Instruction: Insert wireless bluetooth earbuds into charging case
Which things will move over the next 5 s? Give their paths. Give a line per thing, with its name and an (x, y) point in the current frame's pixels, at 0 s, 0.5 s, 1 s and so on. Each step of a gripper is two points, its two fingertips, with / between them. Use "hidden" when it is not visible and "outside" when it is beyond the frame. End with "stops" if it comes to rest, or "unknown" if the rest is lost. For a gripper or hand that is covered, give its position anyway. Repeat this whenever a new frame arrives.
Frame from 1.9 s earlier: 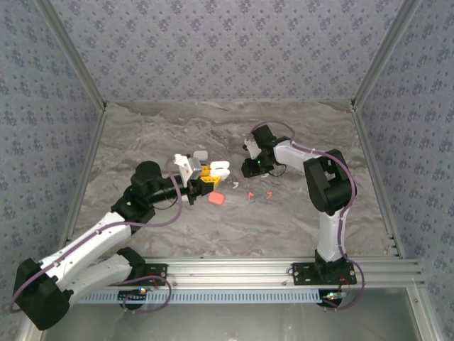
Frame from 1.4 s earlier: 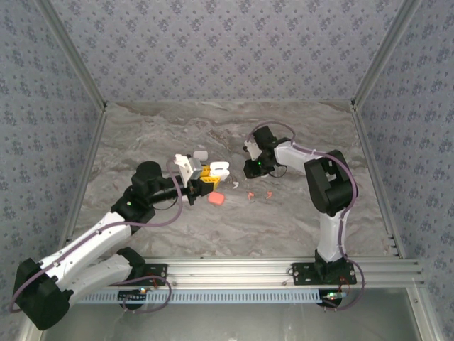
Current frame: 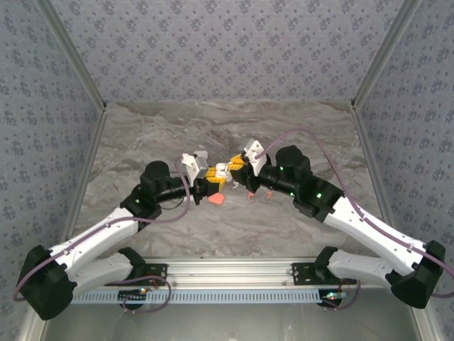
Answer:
robot's right gripper: (227, 165)/(230, 161) (221, 169)/(224, 164) (219, 172)/(222, 166) (221, 165)/(229, 153) (256, 146)/(272, 145) (259, 168)/(274, 171) (254, 169)/(267, 171) (246, 166)/(258, 167) (244, 170)/(256, 169) (246, 174)/(258, 173) (249, 177)/(261, 175)

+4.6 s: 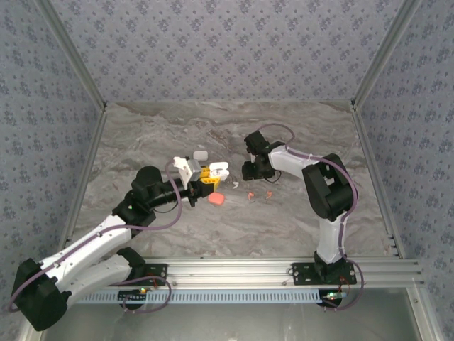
white oval charging case: (219, 170) (219, 170) (219, 171) (219, 171) (220, 171) (223, 168) (226, 166) stops
white earbud: (223, 173) (223, 173) (223, 173) (223, 173) (224, 173) (227, 170) (230, 168) (232, 167) hidden hidden hidden
white earbud: hidden hidden (267, 175) (267, 176) (267, 176) hidden hidden hidden hidden hidden (229, 163)
robot's left gripper: (217, 173)/(219, 177) (217, 173)/(219, 177) (217, 173)/(219, 177) (217, 173)/(219, 178) (217, 173)/(219, 178) (218, 171)/(221, 176) (224, 167)/(226, 171) stops
robot's right gripper: (247, 175)/(259, 174) (250, 176)/(262, 175) (256, 167)/(269, 165) (257, 173)/(268, 172) (261, 173)/(267, 172) (263, 161)/(268, 161) (258, 145)/(264, 143) (235, 149)/(241, 147) (230, 153)/(235, 151) (230, 156)/(236, 154) (229, 158)/(235, 156)

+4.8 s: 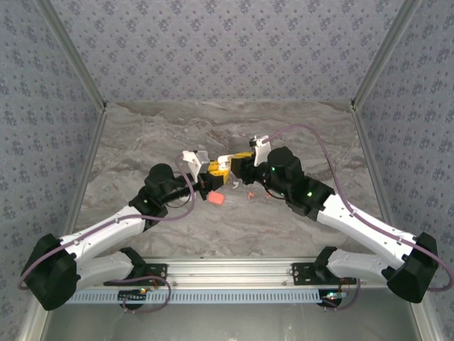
white oval charging case: (227, 165) (227, 164) (227, 163) (226, 163) (227, 163) (228, 165) (220, 165) (200, 164) (198, 171) (200, 174) hidden
robot's left gripper: (226, 166)/(229, 170) (226, 166)/(229, 170) (226, 165)/(229, 169) (226, 164)/(229, 168) (227, 164)/(230, 169) (227, 164)/(230, 169) (225, 165)/(228, 169) (196, 161)/(200, 162) (196, 172)/(199, 171) (195, 174)/(203, 172) (179, 161)/(193, 158)
robot's right gripper: (229, 158)/(235, 156) (229, 159)/(235, 156) (227, 162)/(235, 159) (226, 153)/(243, 146) (224, 161)/(238, 152) (223, 168)/(233, 156) (234, 163)/(252, 150) (245, 159)/(266, 151) (246, 159)/(267, 151) (246, 161)/(267, 153) (226, 183)/(246, 169)

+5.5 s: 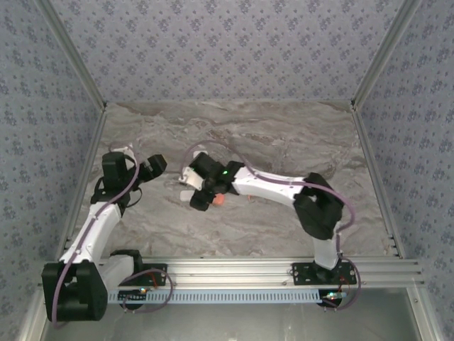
white rectangular charging case: (187, 195) (187, 195) (187, 195) (189, 193) (196, 180) (199, 174) (203, 172) (211, 169) (214, 162) stops
robot's left gripper: (146, 166)/(162, 159) (139, 172)/(156, 163) (140, 173)/(157, 163) (145, 174)/(160, 165) (176, 173)/(186, 171) (195, 172)/(200, 172) (199, 170)/(201, 170) (210, 169)/(211, 171) (211, 165)/(213, 167) stops
robot's right gripper: (193, 202)/(202, 182) (188, 208)/(192, 190) (188, 206)/(190, 194) (194, 200)/(197, 190) (203, 176)/(207, 166) (202, 174)/(205, 163) (203, 174)/(207, 161) (227, 163)/(241, 144) (223, 162)/(235, 145) (220, 159)/(231, 144) (222, 149)/(235, 136)

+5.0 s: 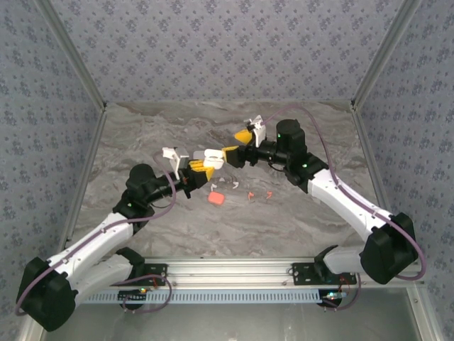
white rectangular charging case: (214, 160) (208, 162) (203, 164) (203, 165) (202, 165) (202, 165) (202, 166) (202, 166) (209, 168) stops
white stemmed earbud: (214, 187) (214, 187) (214, 187) (214, 187) hidden hidden hidden hidden (238, 152) (216, 161) (212, 163)
robot's left gripper: (210, 164)/(212, 167) (203, 168)/(205, 171) (200, 169)/(202, 172) (199, 170)/(201, 173) (198, 170)/(201, 173) (198, 170)/(201, 173) (198, 170)/(200, 173) (199, 171)/(201, 174) (205, 172)/(208, 174) stops
robot's right gripper: (222, 149)/(235, 136) (237, 147)/(248, 140) (214, 172)/(224, 168) (204, 183)/(212, 178) (207, 185)/(213, 181) (209, 185)/(214, 182) (214, 187)/(217, 185) (228, 173)/(232, 171) (238, 148)/(242, 146) (216, 157)/(219, 153) (207, 159)/(210, 156)

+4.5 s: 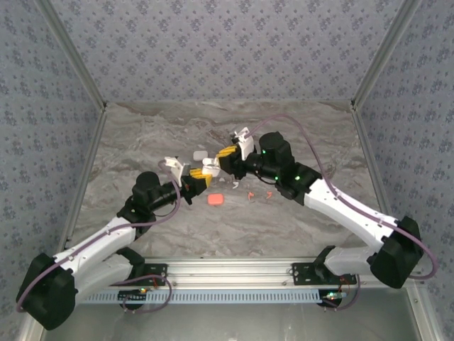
white stemmed earbud: (216, 161) (212, 163) (209, 165) (206, 167) (206, 167) (202, 164) stops
robot's right gripper: (216, 156)/(219, 153) (207, 159)/(210, 156) (207, 159)/(210, 156) (203, 165)/(207, 160) (218, 145)/(227, 137) (241, 159)/(252, 157) (230, 184)/(242, 182) (227, 182)/(237, 179) (227, 184)/(237, 181) (224, 184)/(231, 181) (224, 183)/(234, 179)

